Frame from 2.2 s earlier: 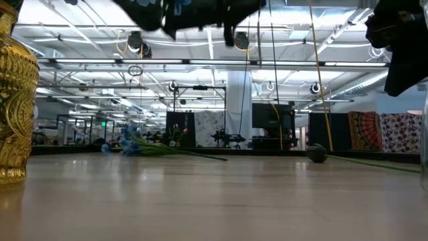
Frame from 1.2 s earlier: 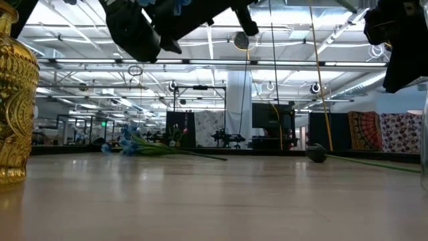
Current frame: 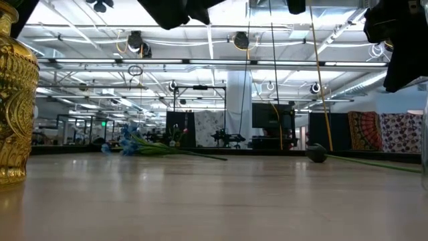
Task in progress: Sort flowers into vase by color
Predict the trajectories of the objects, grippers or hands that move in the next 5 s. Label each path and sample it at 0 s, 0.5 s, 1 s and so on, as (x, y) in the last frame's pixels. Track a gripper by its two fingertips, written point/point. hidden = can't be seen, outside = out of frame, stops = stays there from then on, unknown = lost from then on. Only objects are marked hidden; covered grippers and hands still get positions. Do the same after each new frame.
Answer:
clear glass vase: (426, 137) hidden hidden hidden (413, 157) (422, 159) stops
pink flower bunch: hidden hidden hidden (314, 15) (257, 146) (261, 147) (257, 147) stops
yellow tulip: hidden hidden hidden hidden (334, 77) (321, 110) (284, 124) (308, 140) (331, 155) stops
yellow tulip: hidden hidden hidden hidden (304, 151) (314, 151) (311, 153) stops
robot's left gripper: outside outside outside outside outside (280, 72)/(285, 60) (229, 54)/(232, 44) (195, 67)/(196, 61) (162, 82)/(162, 77) (151, 79)/(150, 75) (152, 79)/(149, 75)
robot's right gripper: (388, 89)/(390, 92) (389, 89)/(390, 92) (393, 94)/(394, 96) (390, 98)/(391, 100) (384, 97)/(385, 98) (388, 98)/(389, 99) (371, 86)/(373, 89) (303, 50)/(307, 62) (306, 55)/(316, 64) (342, 67)/(363, 75) (358, 62)/(387, 73)

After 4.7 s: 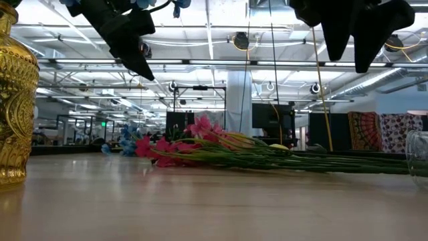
clear glass vase: (419, 159) (419, 159) (419, 159) (419, 160) (418, 157) (403, 135) (375, 100) (352, 86) (333, 79) (312, 61) (292, 48)
pink flower bunch: (257, 149) (257, 149) (257, 149) (257, 149) (257, 148) (245, 143) (218, 112) (213, 78) (211, 59) (214, 29) (214, 13)
yellow tulip: (331, 155) (331, 155) (331, 155) (331, 156) (330, 156) (314, 152) (254, 128) (224, 111) (224, 104) (226, 95) (244, 128)
yellow tulip: (311, 153) (311, 153) (311, 153) (311, 153) (309, 153) (297, 144) (271, 112) (248, 87) (241, 70) (234, 41) (227, 20)
robot's left gripper: (152, 79)/(150, 75) (152, 79)/(149, 75) (152, 79)/(149, 75) (152, 79)/(149, 75) (151, 79)/(149, 74) (152, 78)/(149, 73) (151, 78)/(149, 73) (151, 75)/(149, 70) (146, 32)/(145, 25) (140, 53)/(138, 45) (168, 69)/(169, 60)
robot's right gripper: (337, 62)/(361, 72) (374, 57)/(410, 73) outside outside outside (410, 137)/(416, 137) (330, 96)/(338, 100) (295, 71)/(305, 75) (293, 70)/(304, 72) (276, 39)/(287, 44) (256, 12)/(268, 19)

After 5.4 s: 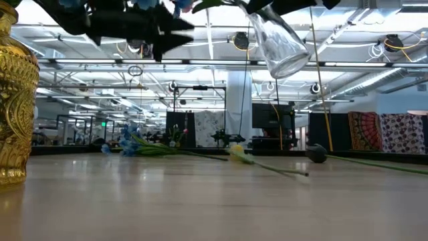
clear glass vase: (276, 37) (264, 54) (272, 77) (289, 104) (285, 97) (291, 120) (291, 127) (289, 127) (286, 113) (284, 79) (263, 41)
pink flower bunch: (214, 3) (228, 13) (239, 29) (254, 45) (271, 39) (245, 58) (227, 66) (215, 69) (215, 57) (234, 23) (253, 23)
yellow tulip: (221, 5) (229, 15) (236, 35) (256, 62) (269, 51) (255, 76) (244, 87) (236, 91) (234, 77) (241, 37) (255, 28)
robot's left gripper: (193, 40)/(194, 29) outside (200, 12)/outside (197, 25)/(196, 11) (197, 25)/(196, 12) (198, 18)/(196, 3) (198, 15)/(196, 1) (198, 15)/outside (190, 3)/outside (144, 43)/(150, 35) (169, 90)/(178, 82)
robot's right gripper: (251, 13)/(263, 19) (243, 36)/(254, 38) (250, 52)/(262, 55) (271, 83)/(283, 85) (271, 68)/(275, 74) (274, 102)/(279, 104) (261, 99)/(264, 101) (260, 113)/(262, 113) (259, 97)/(261, 99) (263, 53)/(263, 59) (246, 10)/(247, 19)

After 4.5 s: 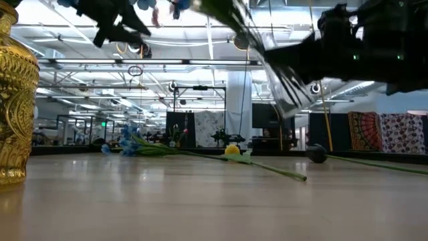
clear glass vase: (284, 79) (263, 41) (266, 53) (260, 72) (256, 54) (255, 31) (254, 31) (256, 34) (257, 36) (242, 35) (223, 33)
pink flower bunch: (234, 23) (253, 23) (249, 25) (234, 29) (239, 24) (246, 19) (243, 21) (245, 22) (247, 23) (239, 23) (228, 23)
yellow tulip: (241, 37) (255, 28) (251, 30) (234, 35) (240, 29) (248, 24) (245, 26) (247, 27) (249, 28) (239, 28) (227, 28)
robot's left gripper: (144, 43)/(150, 35) (169, 90)/(178, 82) (192, 99)/(201, 91) (191, 101)/(200, 93) (194, 98)/(203, 88) (221, 40)/(226, 26) (225, 30)/(228, 14) (224, 35)/(227, 19) (227, 18)/(228, 5) (230, 1)/outside outside
robot's right gripper: (263, 53)/(263, 59) (246, 10)/(247, 19) (251, 16)/(248, 26) (239, 51)/(236, 59) (235, 25)/(237, 36) (241, 8)/(241, 22) (225, 1)/(226, 16) (228, 4)/(228, 18) outside/(238, 12) outside/(235, 12) outside/(231, 12)

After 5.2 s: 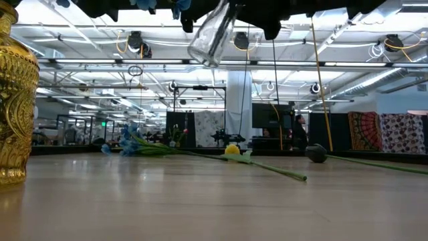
clear glass vase: (215, 32) (220, 61) (218, 96) (209, 117) (215, 120) (218, 123) stops
pink flower bunch: (224, 23) (230, 27) (227, 33) (224, 45) (224, 50) (224, 54) stops
yellow tulip: (222, 28) (225, 33) (218, 42) (212, 55) (211, 60) (211, 64) stops
robot's left gripper: outside (227, 28)/(228, 16) (212, 63)/(212, 54) (210, 73)/(211, 65) (207, 85)/(208, 79) (207, 85)/(208, 79) (207, 86)/(209, 80) (192, 84)/(192, 78) (155, 84)/(153, 81) (132, 90)/(131, 84) (132, 89)/(131, 84)
robot's right gripper: outside/(227, 12) (224, 35)/(226, 44) (219, 63)/(221, 70) (210, 90)/(213, 94) (215, 100)/(218, 103) (215, 101)/(218, 104) (217, 106)/(222, 111) (238, 96)/(241, 102) (309, 98)/(316, 102) (324, 102)/(341, 107) (331, 148)/(352, 144)

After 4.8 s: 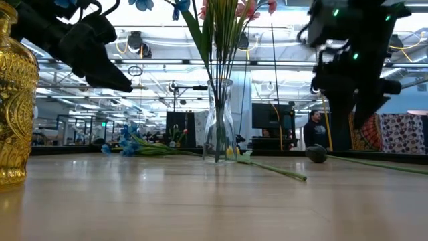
dark long-stemmed rose: (358, 160) (358, 160) (351, 158) (354, 86) hidden hidden hidden hidden hidden hidden hidden
robot's left gripper: (132, 89)/(131, 84) (132, 89)/(131, 84) (138, 66)/(136, 57) outside outside outside outside outside outside outside outside
robot's right gripper: (336, 132)/(356, 130) (321, 162)/(342, 159) (336, 162)/(338, 162) (348, 97)/(348, 98) outside outside outside outside outside outside outside

